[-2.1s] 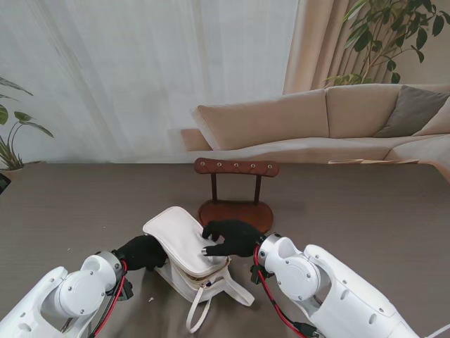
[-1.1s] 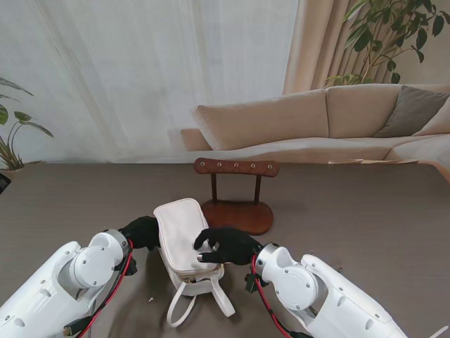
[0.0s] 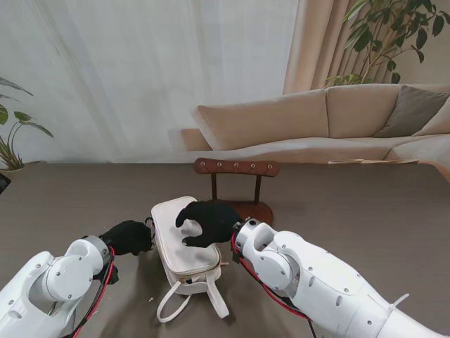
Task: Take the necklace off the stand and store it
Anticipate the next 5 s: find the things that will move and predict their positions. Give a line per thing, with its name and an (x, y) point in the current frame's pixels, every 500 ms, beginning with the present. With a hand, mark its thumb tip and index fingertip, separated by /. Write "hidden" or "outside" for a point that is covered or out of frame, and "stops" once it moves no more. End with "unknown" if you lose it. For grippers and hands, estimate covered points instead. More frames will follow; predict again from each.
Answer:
left hand: (153, 247)/(152, 236) (154, 252)/(154, 240) (158, 257)/(158, 246) (169, 264)/(168, 253) (182, 277)/(183, 263) (195, 286)/(196, 272) (206, 299)/(208, 284) (216, 305)/(218, 290) (228, 301)/(230, 287) (236, 294)/(239, 279) (244, 288)/(246, 274)
right hand: (184, 242)/(178, 225) (183, 246)/(175, 232) (181, 244)/(172, 231) (180, 241)/(171, 230) (179, 239)/(170, 230) (180, 239)/(171, 230) stops

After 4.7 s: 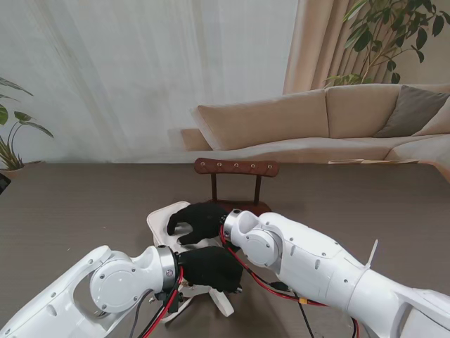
left hand: (239, 290)/(242, 276) (248, 286)/(250, 272) (253, 283)/(255, 270) (256, 277)/(257, 265) (247, 281)/(251, 265) (232, 292)/(241, 267) (228, 293)/(237, 267) (229, 286)/(235, 263) (230, 282)/(235, 266) (232, 283)/(233, 270) (224, 283)/(223, 272)
right hand: (179, 242)/(170, 234) (182, 240)/(171, 234) (185, 239)/(173, 233) (188, 238)/(175, 232) (185, 239)/(172, 232) (179, 240)/(168, 233) (179, 240)/(167, 234) (179, 241)/(168, 234) (180, 242)/(169, 234) stops

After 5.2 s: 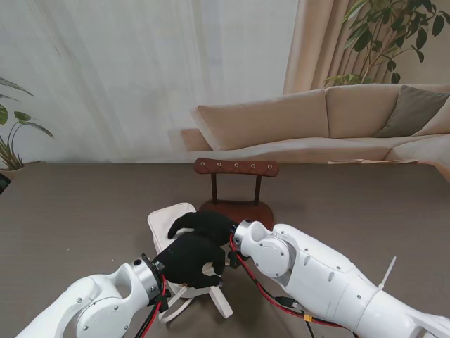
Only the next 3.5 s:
black cord necklace: (220, 279) (219, 275) (217, 272) (227, 288) (230, 293) stops
left hand: (220, 283)/(219, 273) (217, 278)/(217, 268) (214, 273)/(216, 263) (199, 284)/(206, 253) (190, 269)/(195, 235) (180, 252)/(182, 217) (171, 247)/(172, 211) (169, 247)/(169, 211)
right hand: (182, 244)/(170, 237) (187, 244)/(174, 234) (191, 243)/(179, 230) (191, 242)/(177, 227) (195, 240)/(183, 221) (206, 236)/(196, 213) (231, 231)/(223, 207) (251, 230)/(245, 208)

